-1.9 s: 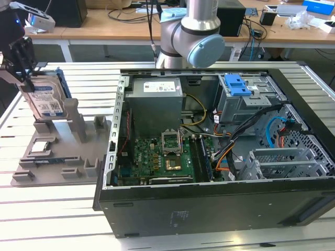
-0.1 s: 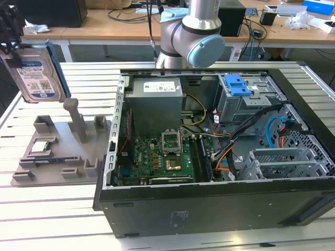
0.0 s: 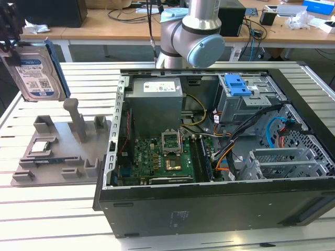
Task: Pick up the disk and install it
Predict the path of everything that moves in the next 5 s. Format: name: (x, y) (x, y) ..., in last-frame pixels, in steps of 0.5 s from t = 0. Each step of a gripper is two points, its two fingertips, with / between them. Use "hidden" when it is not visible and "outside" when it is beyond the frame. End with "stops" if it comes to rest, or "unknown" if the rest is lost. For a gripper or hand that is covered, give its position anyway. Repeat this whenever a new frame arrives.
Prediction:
hard disk in blue caddy: (36, 72) (33, 65) (29, 57) (26, 48) (22, 37) (19, 29) (17, 26) (17, 26) (31, 26) (44, 26) (58, 26)
black two-finger gripper: (14, 65)/(17, 60) (10, 58)/(14, 53) (6, 50)/(9, 45) (1, 40)/(5, 35) (0, 27)/(0, 22) (0, 16)/(0, 12) (0, 11)/(0, 8) (0, 11)/(0, 8) (13, 11)/(13, 8) (25, 11)/(26, 8) (38, 11)/(40, 8)

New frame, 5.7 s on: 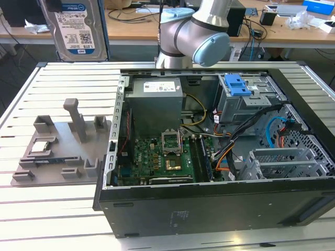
hard disk in blue caddy: (76, 26) (85, 26) (105, 26) (117, 26) (128, 26) (138, 26) (148, 26) (158, 26) (167, 26) (180, 26) (189, 27)
black two-finger gripper: (55, 11)/(58, 8) (64, 11)/(67, 8) (87, 11)/(89, 8) (101, 11)/(103, 8) (112, 12)/(114, 8) (123, 12)/(124, 8) (134, 12)/(135, 8) (144, 12)/(145, 8) (154, 12)/(154, 8) (168, 12)/(168, 9) (178, 14)/(178, 10)

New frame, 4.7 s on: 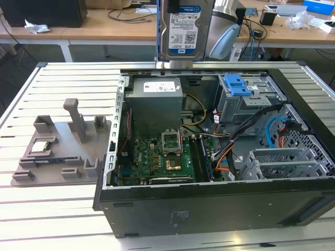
hard disk in blue caddy: (185, 26) (192, 28) (197, 31) (199, 34) (201, 38) (203, 41) (205, 44) (207, 46) (208, 49) (209, 51) (212, 56)
black two-finger gripper: (173, 13)/(173, 9) (181, 15)/(181, 11) (186, 18)/(186, 14) (188, 22)/(187, 17) (189, 26)/(188, 21) (191, 29)/(190, 24) (192, 32)/(191, 27) (193, 35)/(192, 30) (194, 37)/(193, 32) (195, 40)/(194, 35) (198, 45)/(196, 39)

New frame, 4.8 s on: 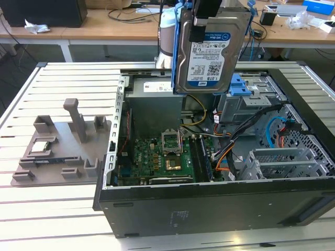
hard disk in blue caddy: (210, 53) (214, 60) (217, 68) (220, 75) (223, 82) (228, 87) (235, 90) (245, 92) (257, 99) (267, 104) (280, 110)
black two-finger gripper: (196, 42)/(195, 36) (199, 50)/(198, 43) (202, 57)/(201, 51) (206, 65)/(204, 58) (209, 72)/(207, 65) (212, 78)/(210, 70) (219, 83)/(216, 74) (231, 85)/(228, 77) (243, 94)/(239, 85) (255, 99)/(251, 90) (269, 105)/(264, 96)

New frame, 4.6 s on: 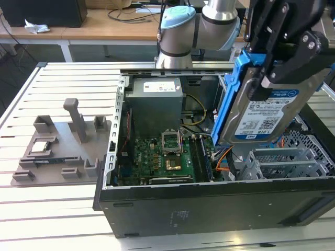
hard disk in blue caddy: (270, 105) (282, 111) (293, 115) (301, 116) (310, 118) (314, 119) (315, 120) stops
black two-finger gripper: (258, 100)/(253, 91) (272, 106)/(267, 97) (285, 111)/(279, 101) (295, 112)/(289, 103) (305, 113)/(299, 104) (310, 115)/(303, 105) (311, 116)/(304, 106) stops

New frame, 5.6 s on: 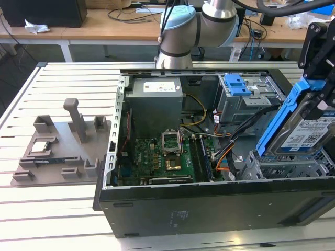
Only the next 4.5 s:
hard disk in blue caddy: (314, 123) (312, 125) (311, 127) (309, 129) (308, 131) (304, 136) (301, 140) (299, 143) (283, 161) (274, 172)
black two-finger gripper: (309, 119)/(303, 110) (308, 121)/(301, 112) (306, 123)/(299, 114) (304, 125)/(298, 116) (302, 127)/(296, 118) (299, 133)/(293, 124) (296, 138)/(290, 129) (294, 141)/(288, 132) stops

